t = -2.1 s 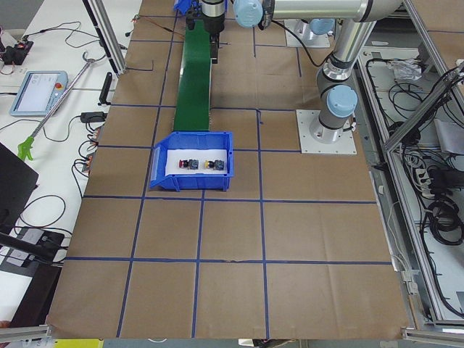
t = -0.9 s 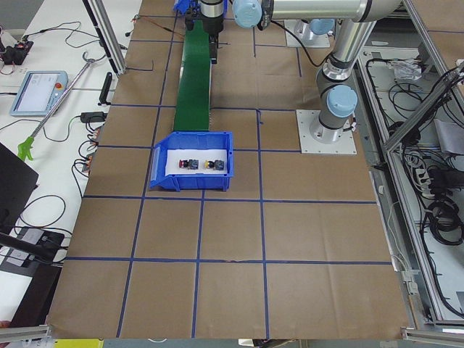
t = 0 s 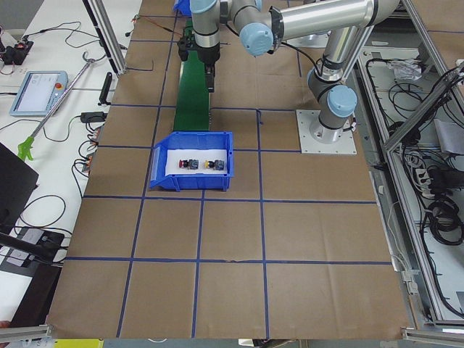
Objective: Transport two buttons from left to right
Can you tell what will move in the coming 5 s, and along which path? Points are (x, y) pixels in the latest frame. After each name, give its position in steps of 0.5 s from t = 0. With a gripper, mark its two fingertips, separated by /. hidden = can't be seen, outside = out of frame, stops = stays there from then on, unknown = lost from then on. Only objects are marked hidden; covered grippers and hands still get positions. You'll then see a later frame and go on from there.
yellow push button: (215, 165) (215, 165) (215, 165) (215, 165) (215, 165) (215, 165) (215, 165) (214, 163) (210, 152) (202, 132) (190, 109)
robot's left gripper: (211, 91)/(212, 75) (214, 124)/(215, 105) (208, 147)/(210, 127) (205, 161)/(207, 142) (205, 170)/(207, 152) (207, 173)/(209, 156) (211, 173)/(212, 156) (213, 169)/(214, 161) (209, 159)/(210, 151) (198, 146)/(199, 137) (188, 115)/(189, 107)

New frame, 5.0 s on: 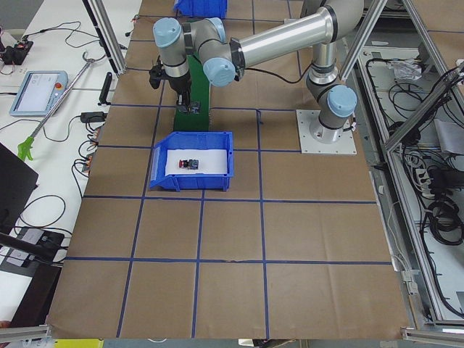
yellow push button: (190, 108) (188, 101) (189, 103) (191, 107) (192, 108) (192, 104) (193, 100) hidden hidden hidden (194, 86)
robot's left gripper: (188, 113)/(189, 106) (185, 105)/(186, 98) (190, 113)/(191, 107) (188, 117)/(190, 109) (186, 110)/(188, 95) (193, 90)/(196, 75) (194, 93)/(196, 77) (192, 116)/(195, 99) (191, 143)/(195, 124) (185, 160)/(189, 141) (185, 168)/(189, 150)

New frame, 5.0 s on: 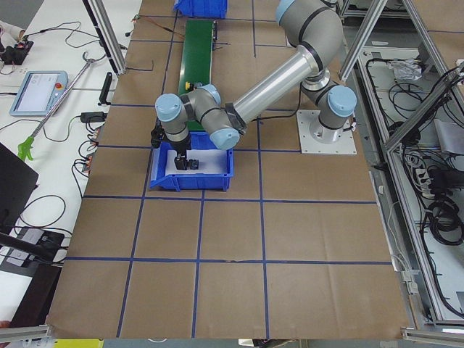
yellow push button: (194, 86) (194, 83) (194, 81) hidden hidden hidden hidden (195, 66) hidden hidden hidden
red push button: (188, 165) (188, 165) (188, 163) (187, 154) (186, 146) (185, 133) (183, 109) (183, 90) (187, 93) (188, 99) (189, 105)
robot's left gripper: (185, 168)/(189, 150) (187, 171)/(191, 154) (189, 173)/(192, 156) (188, 169)/(190, 161) (186, 159)/(188, 151) (185, 140)/(187, 132) (181, 109)/(182, 102) (183, 95)/(184, 88) (187, 97)/(188, 90) (193, 107)/(195, 100) (191, 116)/(194, 109)
robot's right gripper: outside outside outside outside outside outside outside outside outside (215, 5)/outside (210, 12)/(208, 3)

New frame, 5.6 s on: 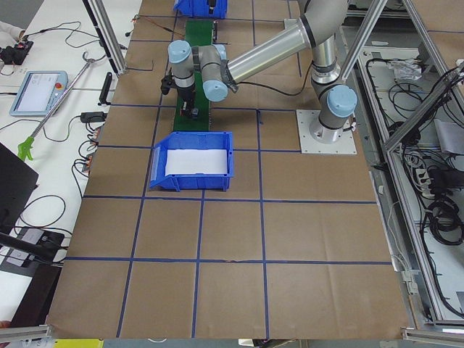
red push button: (189, 112) (189, 113) (189, 112) (190, 109) (190, 105) (191, 102) (191, 98) (191, 95) (191, 92) (192, 88) (192, 85)
robot's left gripper: (190, 117)/(192, 111) (190, 118)/(192, 111) (188, 118)/(191, 106) (186, 108)/(189, 93) (196, 84)/(198, 70) (206, 71)/(208, 57) (208, 66)/(209, 52) stops
robot's right gripper: (210, 13)/(208, 5) (210, 13)/(209, 5) (210, 13)/(209, 5) (210, 15)/(209, 7) (200, 24)/(201, 16) (193, 33)/(195, 24) (194, 38)/(195, 30) (198, 41)/(199, 34) (196, 36)/(197, 32) (193, 4)/outside outside

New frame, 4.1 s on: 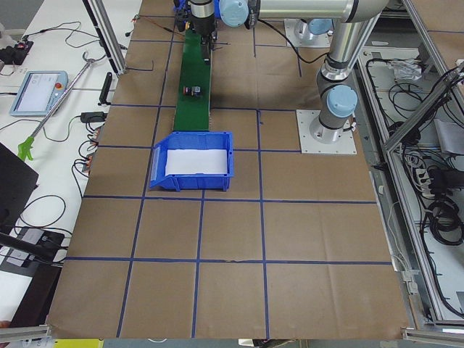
red push button: (191, 91) (192, 87) (193, 84) (193, 81) (193, 78) (193, 75) (194, 72) (194, 68) (194, 65) (195, 62) (195, 59)
robot's right gripper: (194, 31)/(195, 26) outside outside outside outside (212, 0)/outside (213, 3)/outside (213, 4)/outside (212, 1)/outside outside outside

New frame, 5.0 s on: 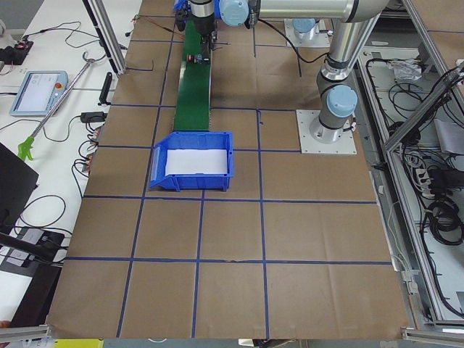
red push button: (195, 59) (195, 56) (196, 53) (196, 49) (196, 46) (196, 43) (196, 41) (196, 38) (197, 35) (197, 32) (198, 30)
robot's right gripper: outside outside outside (205, 3)/outside (204, 8)/outside (200, 13)/(202, 5) (197, 19)/(198, 11) (197, 24)/(198, 16) (197, 31)/(198, 23) (196, 35)/(197, 27) (197, 35)/(198, 27)

